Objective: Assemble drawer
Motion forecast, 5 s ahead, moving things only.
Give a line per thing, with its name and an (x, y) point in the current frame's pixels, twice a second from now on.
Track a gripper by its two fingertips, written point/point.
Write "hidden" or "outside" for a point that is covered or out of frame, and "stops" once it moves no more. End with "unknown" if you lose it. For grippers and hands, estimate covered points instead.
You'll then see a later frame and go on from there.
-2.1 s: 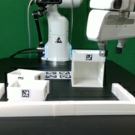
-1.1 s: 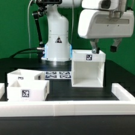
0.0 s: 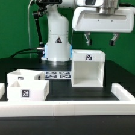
large white drawer housing: (88, 68) (88, 68) (88, 68) (88, 68) (88, 68) (88, 68) (87, 71) (85, 75) (85, 79) (84, 80) (84, 80)
gripper: (92, 45)/(110, 45) (92, 45)/(110, 45) (94, 52)/(112, 52) (97, 56)/(111, 56) (101, 57)/(102, 57) (101, 57)/(102, 57) (99, 58)/(100, 58) (100, 61)/(101, 61) (100, 65)/(102, 65) (101, 65)/(102, 65) (103, 65)/(104, 65)

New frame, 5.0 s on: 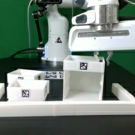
large white drawer housing: (84, 80) (87, 79) (91, 78) (97, 78) (101, 79) (104, 81) (107, 84) (108, 84) stops
gripper: (103, 65)/(104, 65) (105, 67)/(106, 67) (108, 66)/(109, 66) (111, 66)/(112, 66) (112, 66)/(113, 66) (115, 69)/(116, 69) (119, 73)/(119, 73) (120, 73)/(120, 73) (113, 69)/(127, 71) (109, 55)/(130, 54) (101, 53)/(125, 51)

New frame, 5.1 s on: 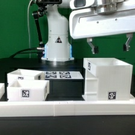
gripper: (98, 53)/(123, 50) (90, 54)/(113, 51) (51, 57)/(73, 54) (39, 59)/(62, 56) (36, 65)/(59, 63) (33, 77)/(55, 76) (33, 77)/(55, 76) (31, 86)/(53, 86) (33, 92)/(54, 92) (37, 93)/(50, 93) (44, 93)/(45, 93)

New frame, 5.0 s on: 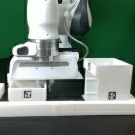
small white drawer with knob: (28, 91) (32, 90) (35, 88) (44, 89) (47, 89) (56, 90) (61, 92) (65, 92) (69, 93) (71, 94) (73, 95)
gripper: (44, 93)/(45, 93) (47, 89)/(49, 89) (47, 87)/(48, 87) (48, 87)/(49, 86) (46, 87)/(47, 87) (51, 88)/(51, 88) (54, 89)/(54, 89) (59, 91)/(59, 90) (60, 91)/(60, 91) (62, 93)/(62, 92) (62, 93)/(62, 93)

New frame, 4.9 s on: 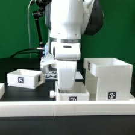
small white drawer with knob: (72, 95) (75, 96) (75, 96) (76, 95) (76, 95) (77, 94) (78, 93) (77, 94) (78, 95) (82, 94) (85, 95)
gripper: (62, 93)/(62, 93) (66, 94)/(66, 93) (66, 94)/(65, 93) (66, 94)/(66, 93) (65, 94)/(65, 93) (68, 92)/(68, 91) (68, 92)/(68, 92) (68, 93)/(68, 92) (69, 93)/(68, 92) (70, 93)/(70, 92) (75, 93)/(75, 92)

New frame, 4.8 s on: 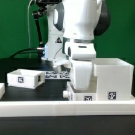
small white drawer with knob: (85, 95) (85, 95) (85, 95) (85, 95) (85, 95) (85, 95) (85, 95) (86, 95) (94, 95) (99, 95) (101, 95)
gripper: (73, 93)/(73, 92) (74, 93)/(74, 93) (76, 91)/(74, 85) (66, 81)/(64, 74) (54, 85)/(52, 78) (52, 96)/(49, 87) (67, 100)/(63, 90) (68, 101)/(64, 91) (76, 101)/(72, 91) (77, 100)/(74, 90) (84, 100)/(80, 90)

